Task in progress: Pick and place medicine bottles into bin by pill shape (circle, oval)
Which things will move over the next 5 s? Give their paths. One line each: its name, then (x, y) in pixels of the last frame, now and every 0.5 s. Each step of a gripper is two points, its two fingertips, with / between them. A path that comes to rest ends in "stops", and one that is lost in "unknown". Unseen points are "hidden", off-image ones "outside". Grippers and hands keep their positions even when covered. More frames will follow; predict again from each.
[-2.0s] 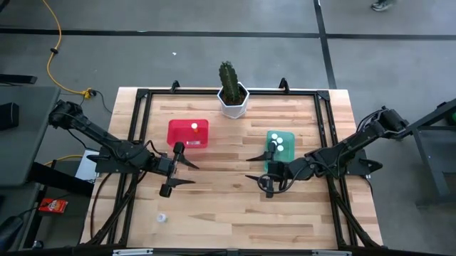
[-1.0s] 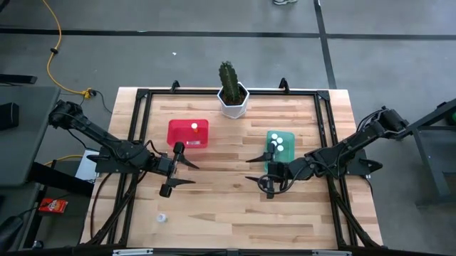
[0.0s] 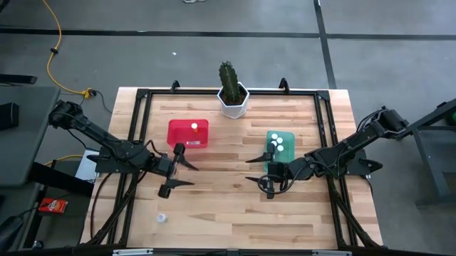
small white-capped medicine bottle: (162, 218) hidden hidden hidden (162, 218) (162, 218) hidden hidden (221, 179) (252, 167) (268, 159)
robot's left gripper: (199, 171)/(195, 184) (196, 190)/(190, 202) (171, 222)/(165, 233) (169, 216)/(165, 227) (167, 213)/(163, 224) (165, 213)/(161, 225) (165, 214)/(162, 223) (185, 195)/(184, 201) (224, 174)/(223, 181) (248, 164)/(248, 170) (272, 160)/(272, 166)
robot's right gripper: (245, 177)/(245, 163) (245, 177)/(245, 163) (245, 177)/(246, 163) (245, 177)/(246, 163) (245, 177)/(246, 163) (245, 177)/(246, 163) (245, 177)/(246, 163) (245, 177)/(246, 163) (245, 180)/(245, 165) (248, 186)/(247, 171) (247, 185)/(247, 170)

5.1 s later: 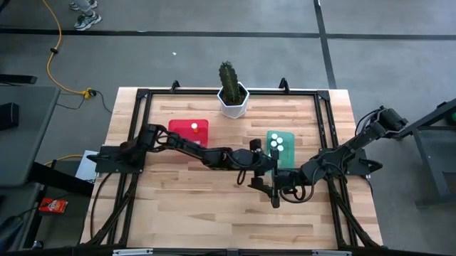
robot's left gripper: (274, 159)/(274, 166) (272, 158)/(272, 164) (271, 156)/(272, 165) (264, 148)/(264, 160) (228, 143)/(229, 153) (199, 141)/(199, 151) (187, 131)/(188, 139) (179, 129)/(179, 130) stops
robot's right gripper: (247, 185)/(247, 170) (247, 186)/(247, 170) (247, 186)/(247, 170) (247, 185)/(247, 170) (247, 183)/(247, 168) (244, 159)/(248, 145) (246, 154)/(251, 142) (259, 143)/(266, 133) (283, 133)/(286, 129) (281, 127)/(281, 127) (292, 130)/(292, 130)

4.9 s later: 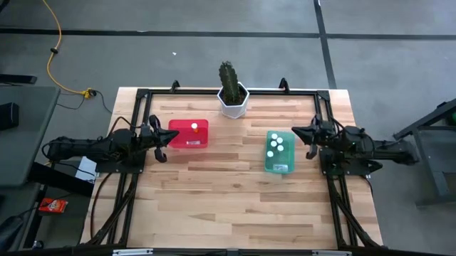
robot's right gripper: (291, 128)/(291, 128) (289, 133)/(289, 133) (286, 139)/(286, 139) stops

